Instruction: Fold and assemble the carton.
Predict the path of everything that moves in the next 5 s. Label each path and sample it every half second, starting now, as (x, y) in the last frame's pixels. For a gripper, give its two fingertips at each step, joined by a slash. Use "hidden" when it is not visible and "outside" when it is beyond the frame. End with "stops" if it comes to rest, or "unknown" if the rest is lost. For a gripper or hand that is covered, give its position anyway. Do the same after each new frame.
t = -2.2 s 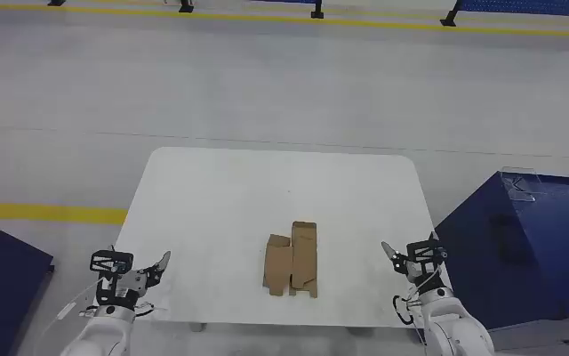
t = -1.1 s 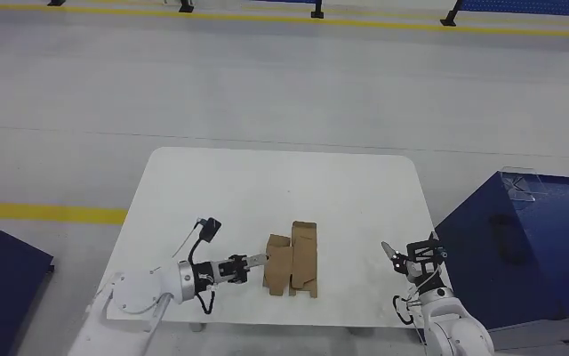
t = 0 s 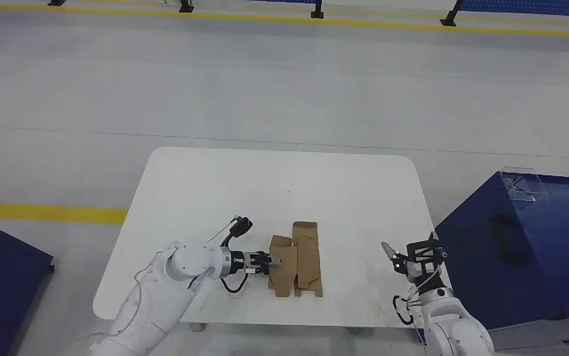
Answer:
brown cardboard carton: (296, 262) (300, 266) (304, 271) (308, 276) (316, 273) (323, 266) (321, 257) (318, 261) (343, 254) (358, 228) (352, 271)
robot's left gripper: (273, 264)/(283, 260) (285, 256)/(285, 256) (276, 274)/(276, 274) (281, 275)/(281, 275) (288, 273)/(288, 273) (231, 259)/(233, 242) (225, 264)/(227, 243) stops
robot's right gripper: (379, 245)/(431, 235) (379, 245)/(431, 235) (373, 256)/(379, 252) (344, 261)/(335, 277) (330, 267)/(328, 270) (336, 266)/(336, 266) (344, 249)/(343, 249) (330, 267)/(330, 266) (346, 260)/(345, 261) (339, 218)/(340, 219) (360, 261)/(359, 262)

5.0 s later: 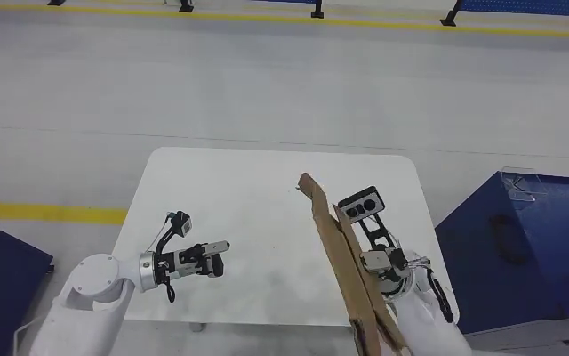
brown cardboard carton: (352, 271) (385, 219) (418, 167) (364, 204) (351, 266) (319, 276) (314, 247) (358, 225) (403, 211) (449, 197) (422, 217)
robot's right gripper: (360, 261)/(359, 262) (361, 241)/(360, 240) (415, 195)/(415, 194) (387, 218)/(389, 217) (353, 246)/(353, 246) (342, 254)/(342, 253) (343, 249)/(342, 248) (364, 238)/(362, 237) (347, 222)/(346, 223) (393, 217)/(393, 218) (382, 248)/(381, 248)

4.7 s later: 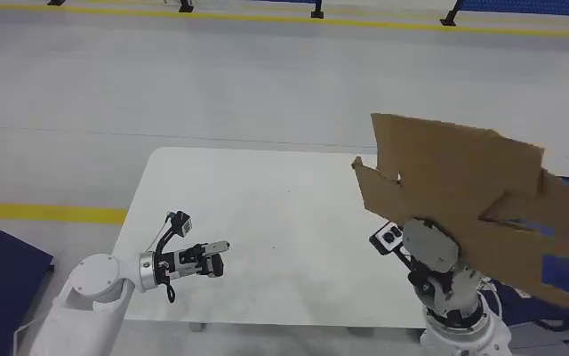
brown cardboard carton: (467, 191) (392, 234) (323, 273) (301, 282) (294, 281) (280, 289) (279, 299) (292, 285) (313, 256) (315, 253) (318, 249)
robot's left gripper: (225, 264)/(227, 243) (225, 264)/(227, 243) (238, 270)/(244, 254) (269, 277)/(280, 274) (280, 266)/(280, 266) (264, 270)/(264, 270) (264, 282)/(264, 282) (256, 280)/(258, 274) (231, 249)/(228, 237) (244, 226)/(281, 269) (277, 252)/(311, 309)
robot's right gripper: (431, 217)/(430, 218) (362, 258)/(361, 258) (342, 270)/(342, 270) (316, 279)/(316, 279) (317, 274)/(316, 274) (343, 252)/(322, 275) (324, 249)/(307, 269) (312, 252)/(312, 253) (334, 230)/(333, 230) (336, 226)/(336, 226) (338, 224)/(338, 224)

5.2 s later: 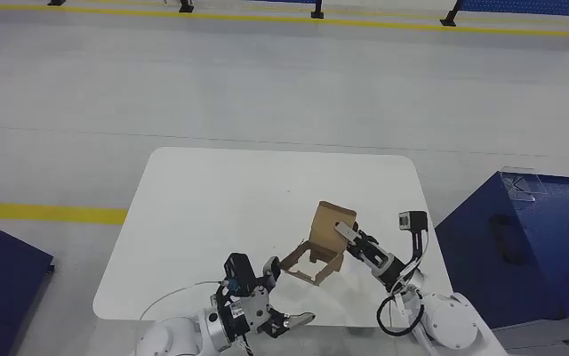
brown cardboard carton: (319, 247) (317, 247) (317, 247) (326, 241) (332, 241) (335, 236) (337, 225) stops
robot's left gripper: (283, 261)/(314, 321) (282, 258)/(314, 316) (282, 258)/(314, 316) (291, 254)/(327, 317) (338, 258)/(371, 333) (338, 258)/(371, 332) (312, 245)/(352, 318) (289, 226)/(337, 288) (265, 227)/(321, 271) (276, 221)/(329, 260) (260, 217)/(317, 251)
robot's right gripper: (335, 223)/(335, 223) (333, 223)/(333, 223) (333, 223)/(333, 223) (336, 210)/(336, 210) (320, 216)/(320, 216) (327, 211)/(327, 211) (351, 189)/(350, 189) (341, 195)/(341, 196) (332, 205)/(332, 205) (325, 212)/(325, 212) (333, 202)/(333, 202)

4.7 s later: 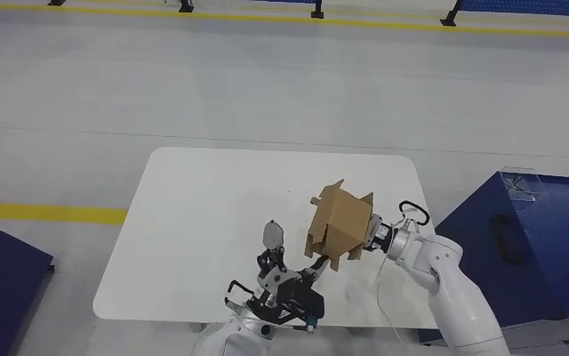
brown cardboard carton: (339, 224) (337, 227) (335, 229) (333, 233) (332, 235) (333, 234) (328, 229) (345, 245) (351, 250) (355, 258) (354, 245)
robot's left gripper: (276, 220)/(328, 259) (254, 217)/(312, 250) (261, 217)/(313, 250) (271, 215)/(323, 249) (303, 220)/(316, 229) (311, 225)/(312, 226) (306, 219)/(307, 220) (326, 242)/(326, 242) (333, 252)/(333, 252) (338, 259)/(338, 259) (318, 241)/(326, 236)
robot's right gripper: (329, 208)/(329, 208) (331, 203)/(331, 203) (330, 203)/(329, 203) (326, 207)/(326, 208) (324, 212)/(323, 212) (338, 196)/(315, 234) (396, 165)/(358, 208) (425, 175)/(377, 231) (426, 211)/(369, 240) (392, 230)/(361, 249) (366, 232)/(365, 232)

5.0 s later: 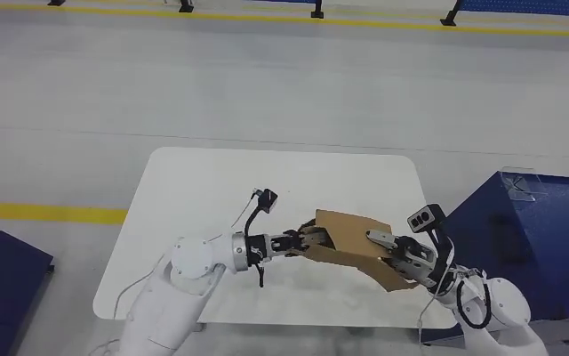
brown cardboard carton: (354, 245) (362, 233) (368, 247) (372, 257) (371, 259) (360, 254) (358, 254) (357, 254) (352, 258) (354, 250) (362, 239)
robot's left gripper: (318, 241)/(326, 236) (287, 223)/(308, 232) (287, 227)/(314, 247) (293, 228)/(318, 241) (299, 239)/(327, 245) (274, 224)/(302, 234) (279, 234)/(317, 251) (279, 231)/(317, 245) (285, 231)/(321, 250) (291, 231)/(329, 254) (282, 235)/(319, 263)
robot's right gripper: (366, 232)/(365, 232) (378, 223)/(378, 223) (390, 242)/(390, 242) (391, 249)/(390, 249) (390, 254)/(389, 254) (373, 247)/(373, 247) (370, 251)/(370, 251) (371, 247)/(371, 247) (361, 255)/(361, 255) (363, 246)/(362, 246) (379, 225)/(379, 225)

